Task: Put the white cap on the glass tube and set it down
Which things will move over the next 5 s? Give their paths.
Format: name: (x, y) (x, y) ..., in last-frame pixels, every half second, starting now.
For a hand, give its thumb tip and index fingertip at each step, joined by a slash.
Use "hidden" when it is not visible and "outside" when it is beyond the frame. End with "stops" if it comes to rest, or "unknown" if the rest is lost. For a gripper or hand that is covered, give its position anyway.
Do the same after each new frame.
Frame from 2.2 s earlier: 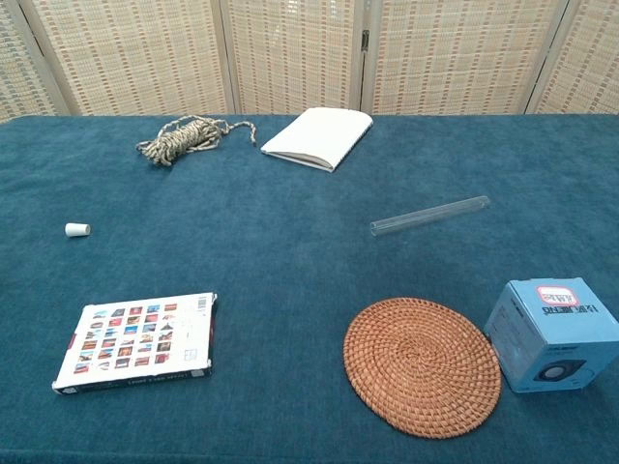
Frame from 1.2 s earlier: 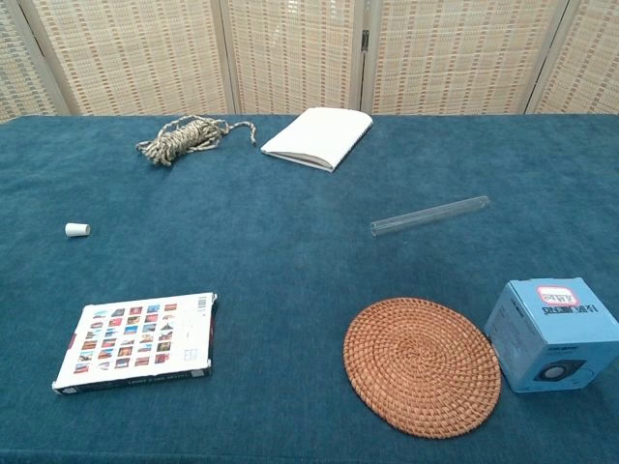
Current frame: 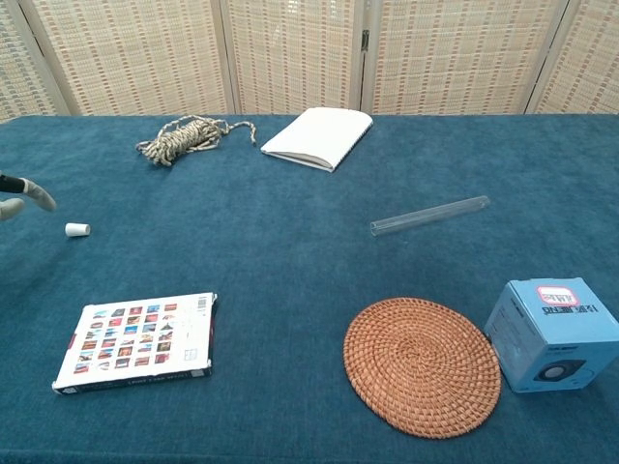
left robot hand: (22, 203)/(53, 208) (29, 217)/(53, 223) (37, 223)/(58, 230) (47, 219)/(66, 226) (62, 211)/(81, 218) (66, 195)/(88, 192) (64, 198)/(94, 172) (66, 214)/(99, 179) (74, 226)/(100, 198) (81, 230)/(99, 210) (84, 231)/(96, 218)

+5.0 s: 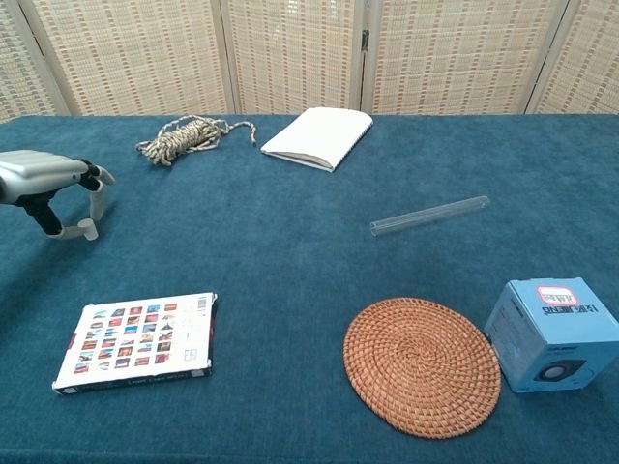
white cap: (88, 229) (89, 227) (98, 211) (102, 197) (100, 190) (96, 195) (96, 202) (95, 207) (95, 209) (94, 210) (93, 201)
left robot hand: (84, 231)/(96, 218) (86, 229)/(96, 219) (94, 213)/(104, 204) (97, 199)/(108, 190) (95, 192)/(106, 182) (92, 197)/(102, 187) (92, 204)/(103, 195) (90, 208)/(102, 199) (90, 211)/(102, 202) (89, 212)/(101, 202) (88, 203)/(100, 194)
right robot hand: outside outside outside outside (458, 160)/(444, 151) (443, 198)/(419, 179) (430, 219)/(410, 200) (423, 224)/(407, 209) (422, 225)/(409, 212) (421, 226)/(411, 214) (414, 220)/(406, 209)

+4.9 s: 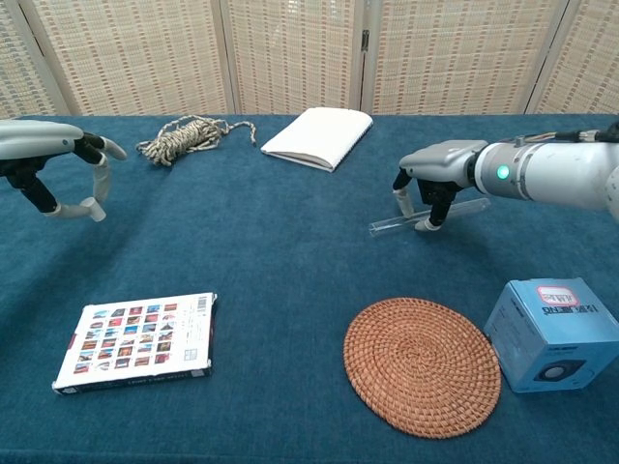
white cap: (93, 209) (94, 181) (109, 93) (147, 20) (193, 1) (217, 6) (227, 16) (233, 20) (238, 26) (242, 31) (245, 36)
clear glass test tube: (429, 218) (416, 198) (385, 138) (333, 103) (290, 100) (282, 102) (282, 104) stops
left robot hand: (88, 211)/(100, 201) (89, 182)/(100, 173) (101, 91)/(111, 81) (123, 24)/(133, 14) outside (203, 2)/(218, 0) (215, 10)/(230, 0) (224, 17)/(239, 4) (230, 24)/(244, 12) (235, 31)/(249, 19) (234, 37)/(252, 14)
right robot hand: (417, 226)/(409, 216) (406, 204)/(398, 192) (379, 141)/(374, 127) (328, 104)/(325, 89) (285, 100)/(284, 86) (276, 101)/(276, 88) (276, 105)/(276, 92) stops

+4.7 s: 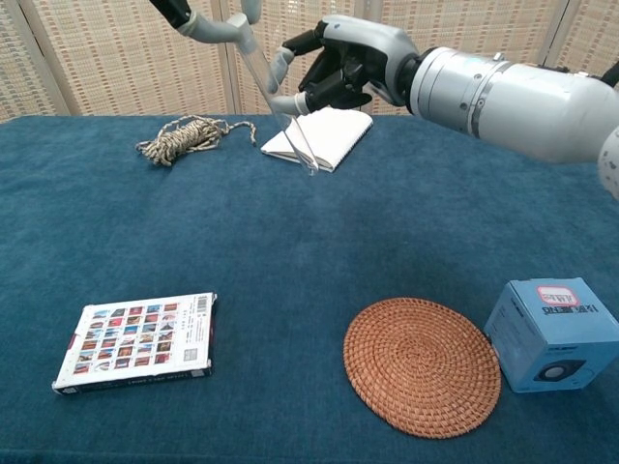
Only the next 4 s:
white cap: (243, 33) (248, 40) (262, 75) (276, 144) (278, 194) (272, 225) (269, 234) stops
clear glass test tube: (277, 104) (282, 107) (305, 129) (332, 173) (340, 204) (337, 221) stops
left robot hand: (238, 34)/(251, 21) (230, 39)/(253, 8) (207, 49)/(240, 0) (166, 75)/(207, 11) (146, 100)/(190, 32) (136, 114)/(181, 48) (92, 112)/(129, 42) (52, 106)/(80, 31) outside
right robot hand: (272, 103)/(271, 91) (279, 108)/(277, 96) (301, 130)/(297, 119) (324, 174)/(318, 165) (326, 207)/(322, 198) (322, 222)/(314, 205) (376, 184)/(363, 162) (431, 142)/(416, 122) outside

